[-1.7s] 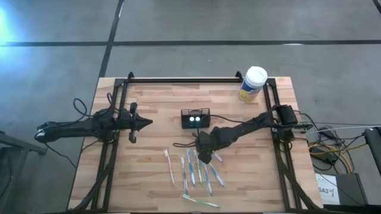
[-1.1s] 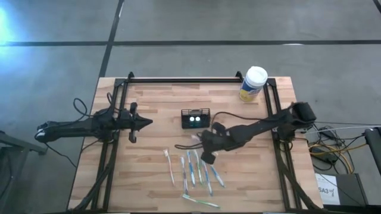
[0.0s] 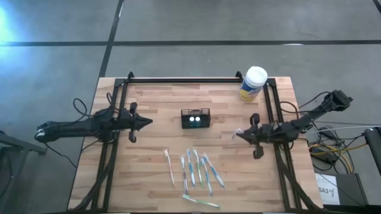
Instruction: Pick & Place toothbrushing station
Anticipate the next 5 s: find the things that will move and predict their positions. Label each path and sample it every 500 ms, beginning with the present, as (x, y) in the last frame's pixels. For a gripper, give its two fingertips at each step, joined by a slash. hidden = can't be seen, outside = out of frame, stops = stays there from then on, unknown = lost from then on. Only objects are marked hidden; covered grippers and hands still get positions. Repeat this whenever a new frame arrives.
purple toothbrush: (236, 134) (237, 136) (239, 133) (235, 126) (218, 112) (206, 108) (205, 107) (204, 110) stops
robot's right gripper: (237, 134)/(237, 134) (238, 135)/(238, 135) (241, 131)/(241, 131) (235, 126)/(235, 126) (218, 109)/(218, 108) (206, 102)/(206, 102) (206, 102)/(206, 102) (204, 106)/(204, 106) (203, 108)/(203, 108) (203, 108)/(205, 105) (225, 107)/(227, 104)

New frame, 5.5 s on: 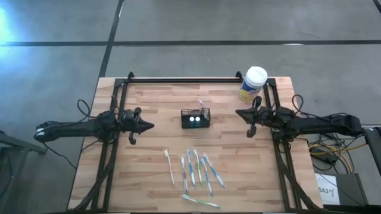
pink toothbrush: (170, 167) (170, 167) (170, 167) (170, 167) (170, 167) (169, 166) (167, 165) (165, 153) (161, 132) (158, 125) (153, 125)
robot's left gripper: (155, 126)/(155, 126) (156, 130)/(156, 130) (153, 130)/(153, 130) (167, 148)/(168, 150) (170, 160)/(174, 164) (170, 166)/(175, 170) (169, 163)/(173, 166) (172, 154)/(173, 155) (163, 126)/(163, 127) (156, 122)/(156, 123) (153, 125)/(153, 126)
robot's right gripper: (236, 111)/(236, 111) (238, 118)/(238, 118) (237, 118)/(237, 118) (237, 119)/(237, 119) (237, 119)/(237, 119) (237, 119)/(237, 119) (237, 119)/(237, 119) (237, 119)/(237, 119) (237, 120)/(237, 120) (238, 129)/(238, 129) (239, 128)/(239, 128)

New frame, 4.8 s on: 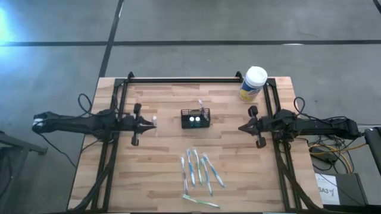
pink toothbrush: (155, 125) (149, 124) (163, 115) (176, 106) (185, 102) (187, 103) (187, 108) (188, 111) stops
robot's left gripper: (154, 124)/(154, 125) (150, 123)/(150, 124) (148, 119)/(148, 120) (169, 104)/(169, 104) (187, 98)/(187, 99) (191, 101)/(191, 102) (187, 105)/(187, 106) (190, 109)/(190, 110) (190, 108)/(190, 111) (190, 105)/(190, 112) (174, 102)/(173, 111)

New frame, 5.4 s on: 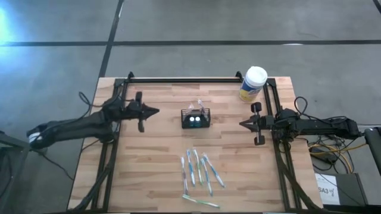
blue toothbrush: (214, 171) (214, 171) (214, 171) (214, 171) (214, 171) (214, 171) (214, 171) (214, 167) (212, 157) (217, 147) (224, 140)
robot's left gripper: (158, 108)/(158, 109) (157, 117)/(157, 117) (157, 118)/(157, 118) (157, 118)/(157, 119) (157, 119)/(157, 120) (157, 123)/(157, 123) stops
robot's right gripper: (240, 123)/(240, 123) (239, 122)/(239, 122) (235, 118)/(235, 118) (229, 133)/(229, 133) (215, 157)/(215, 157) (206, 166)/(209, 161) (210, 168)/(214, 162) (213, 166)/(215, 162) (211, 155)/(211, 155) (212, 143)/(212, 143) (228, 135)/(228, 135)

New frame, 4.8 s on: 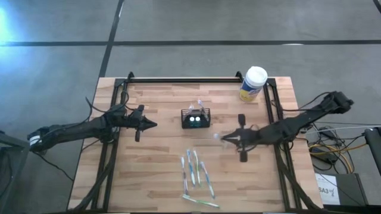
blue toothbrush: (221, 141) (228, 138) (234, 135) (237, 128) (226, 120) (214, 114) (207, 112) (204, 112) (203, 114) stops
robot's right gripper: (221, 139)/(221, 138) (234, 132)/(234, 132) (237, 131)/(237, 131) (238, 129)/(238, 129) (228, 116)/(228, 116) (211, 109)/(211, 109) (206, 108)/(207, 108) (204, 109)/(204, 109) (203, 112)/(203, 112) (203, 114)/(203, 114) (206, 116)/(207, 111)

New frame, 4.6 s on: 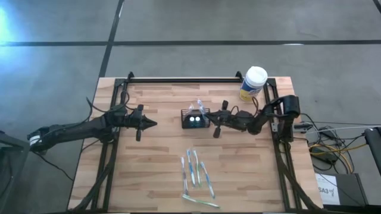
teal toothbrush: (208, 180) (208, 180) (208, 180) (208, 180) (208, 180) (209, 179) (214, 173) (211, 159) (202, 147) (193, 139) (190, 137)
robot's left gripper: (157, 123)/(157, 123) (157, 123)/(157, 123) (157, 123)/(157, 123) (157, 123)/(157, 123) (157, 123)/(157, 123) (157, 123)/(157, 123) (157, 123)/(157, 123) (157, 122)/(157, 123) (156, 123)/(156, 126) (159, 122)/(157, 131) (173, 124)/(170, 134)
robot's right gripper: (204, 114)/(204, 114) (206, 115)/(208, 110) (207, 132)/(207, 127) (210, 150)/(211, 146) (202, 168)/(205, 163) (205, 172)/(208, 165) (208, 167)/(208, 165) (204, 157)/(205, 156) (189, 143)/(189, 143) (186, 133)/(186, 133) (179, 131)/(180, 131)

